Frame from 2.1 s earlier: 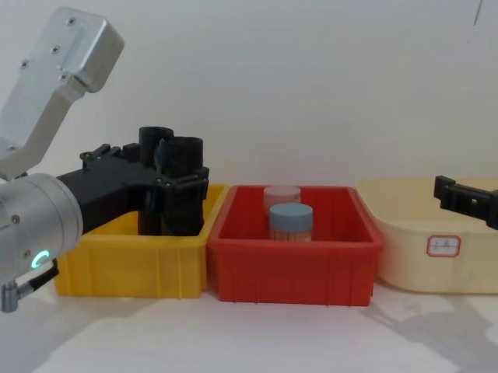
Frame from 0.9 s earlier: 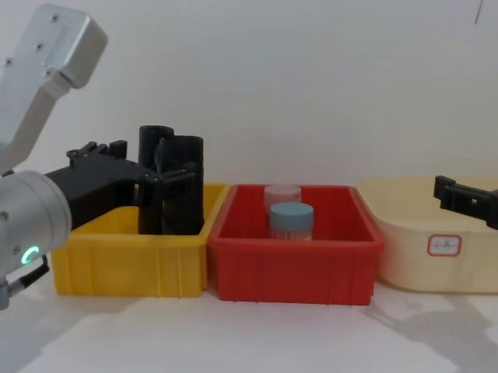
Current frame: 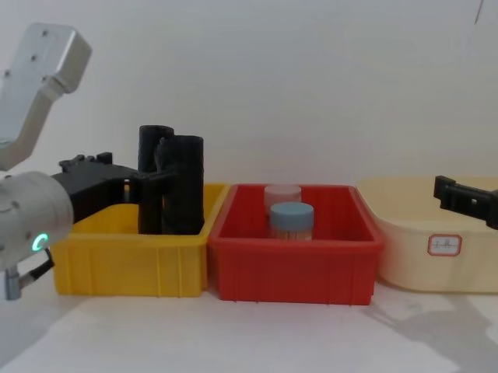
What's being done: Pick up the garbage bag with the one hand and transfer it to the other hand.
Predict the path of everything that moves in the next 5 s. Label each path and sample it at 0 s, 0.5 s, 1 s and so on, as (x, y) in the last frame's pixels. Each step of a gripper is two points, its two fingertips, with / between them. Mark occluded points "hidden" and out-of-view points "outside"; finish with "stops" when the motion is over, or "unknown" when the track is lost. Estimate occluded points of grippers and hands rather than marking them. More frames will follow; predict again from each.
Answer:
black garbage bag roll: (183, 205) (183, 205) (183, 204) (187, 178) (198, 121) (239, 76) (290, 86) (342, 108) (345, 118) stops
robot's left gripper: (115, 159)/(177, 173) (141, 164)/(201, 177) (164, 154)/(207, 163) (175, 143)/(203, 149) (186, 75)/(211, 80) (226, 7)/(250, 10) (301, 8)/(326, 9) (338, 44)/(363, 45) (342, 56)/(365, 57) (342, 59)/(366, 60) (343, 60)/(366, 61)
robot's right gripper: (438, 182)/outside (438, 182)/outside (438, 182)/outside (438, 182)/outside (438, 182)/outside (438, 182)/outside (438, 182)/outside (438, 182)/outside (433, 180)/outside (383, 160)/(449, 140) (348, 168)/(410, 146)

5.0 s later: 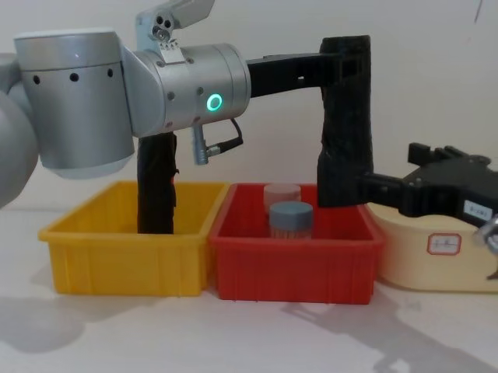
black garbage bag roll: (345, 122) (345, 122) (345, 122) (340, 121) (331, 120) (328, 120) (330, 121) (330, 122) (331, 122) (331, 123) (332, 126)
robot's right gripper: (348, 168)/(410, 146) (314, 158)/(369, 143) (313, 144)/(367, 131) (319, 139)/(358, 130) (314, 143)/(343, 136) (313, 145)/(342, 138) (309, 150)/(360, 138) (308, 149)/(362, 138) (296, 143)/(349, 133) (294, 143)/(331, 135) (297, 145)/(327, 138)

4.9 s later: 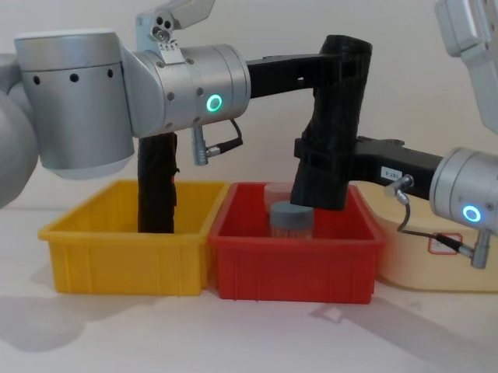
black garbage bag roll: (332, 123) (329, 139) (352, 144) (402, 141) (436, 206) (454, 251) stops
robot's left gripper: (342, 61)/(366, 61) (334, 60)/(377, 62) (325, 60)/(386, 62) (325, 60)/(386, 62) (325, 60)/(386, 62) (325, 60)/(386, 62) (319, 59)/(380, 61) (265, 48)/(325, 50) (183, 36)/(244, 40) (88, 29)/(152, 33) (36, 24)/(103, 30)
robot's right gripper: (297, 144)/(326, 138) (300, 147)/(329, 140) (320, 143)/(350, 140) (371, 135)/(402, 136) (438, 115)/(469, 123) (495, 107)/outside outside (457, 126)/outside (385, 141)/(442, 130) (309, 150)/(361, 135) (286, 172)/(336, 156)

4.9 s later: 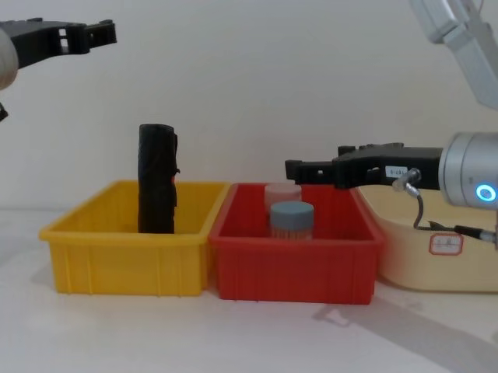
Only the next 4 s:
toothpick jar with blue lid: (291, 238) (291, 238) (291, 238) (291, 238) (290, 237) (284, 228) (336, 224) (392, 219) (440, 215)
robot's left gripper: (44, 25)/(111, 30) (22, 23)/(91, 28) (16, 22)/(85, 28) stops
robot's right gripper: (286, 166)/(337, 150) (287, 189)/(335, 173) (273, 211)/(320, 193) (268, 215)/(314, 197) (262, 219)/(303, 203) (262, 209)/(291, 198) (294, 152)/(324, 143) (380, 104)/(412, 94) (426, 117)/(480, 99)

